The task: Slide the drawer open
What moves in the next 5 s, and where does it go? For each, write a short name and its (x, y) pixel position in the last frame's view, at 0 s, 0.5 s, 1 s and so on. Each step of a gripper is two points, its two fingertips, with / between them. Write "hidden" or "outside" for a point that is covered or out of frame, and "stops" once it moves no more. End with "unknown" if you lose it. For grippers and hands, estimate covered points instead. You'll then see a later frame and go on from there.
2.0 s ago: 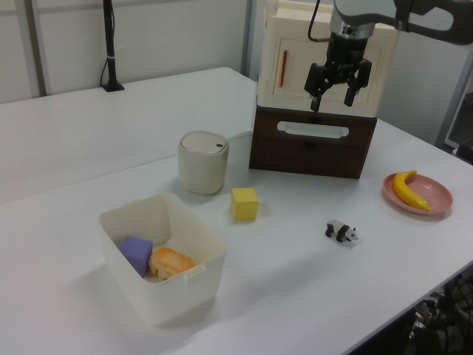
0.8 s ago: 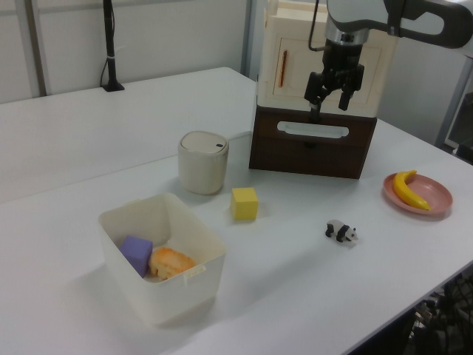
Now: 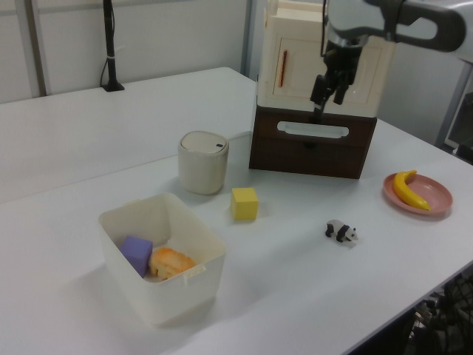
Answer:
gripper: (338, 104)/(319, 116) (319, 111)/(302, 127) (317, 116)/(307, 135) (310, 123)/(300, 142) (310, 123)/(300, 143) (308, 126)/(298, 145) stops

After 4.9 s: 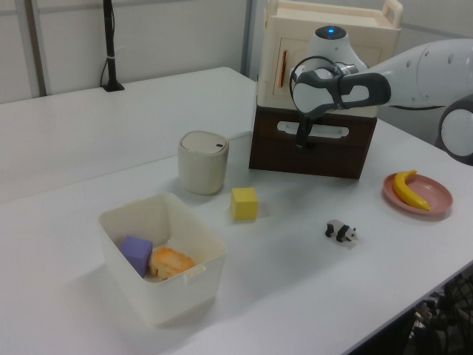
gripper: (308, 129)/(300, 149) (307, 130)/(300, 147) (308, 130)/(301, 146) (307, 129)/(301, 144) (307, 129)/(301, 143) stops

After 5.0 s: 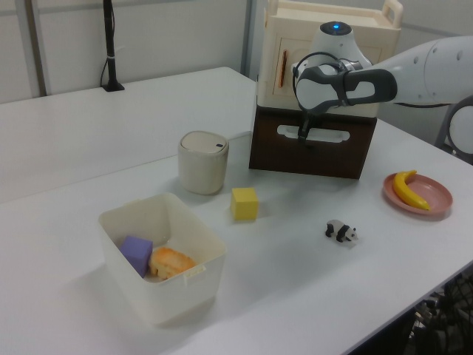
gripper: (303, 136)/(302, 140) (303, 137)/(302, 141) (301, 139)/(300, 143) (301, 141)/(300, 145) (301, 144)/(300, 147) (300, 145)/(299, 149) (300, 146)/(299, 150) (300, 147)/(299, 150) (300, 149)/(299, 152) (299, 149)/(298, 153) (298, 146)/(296, 154)

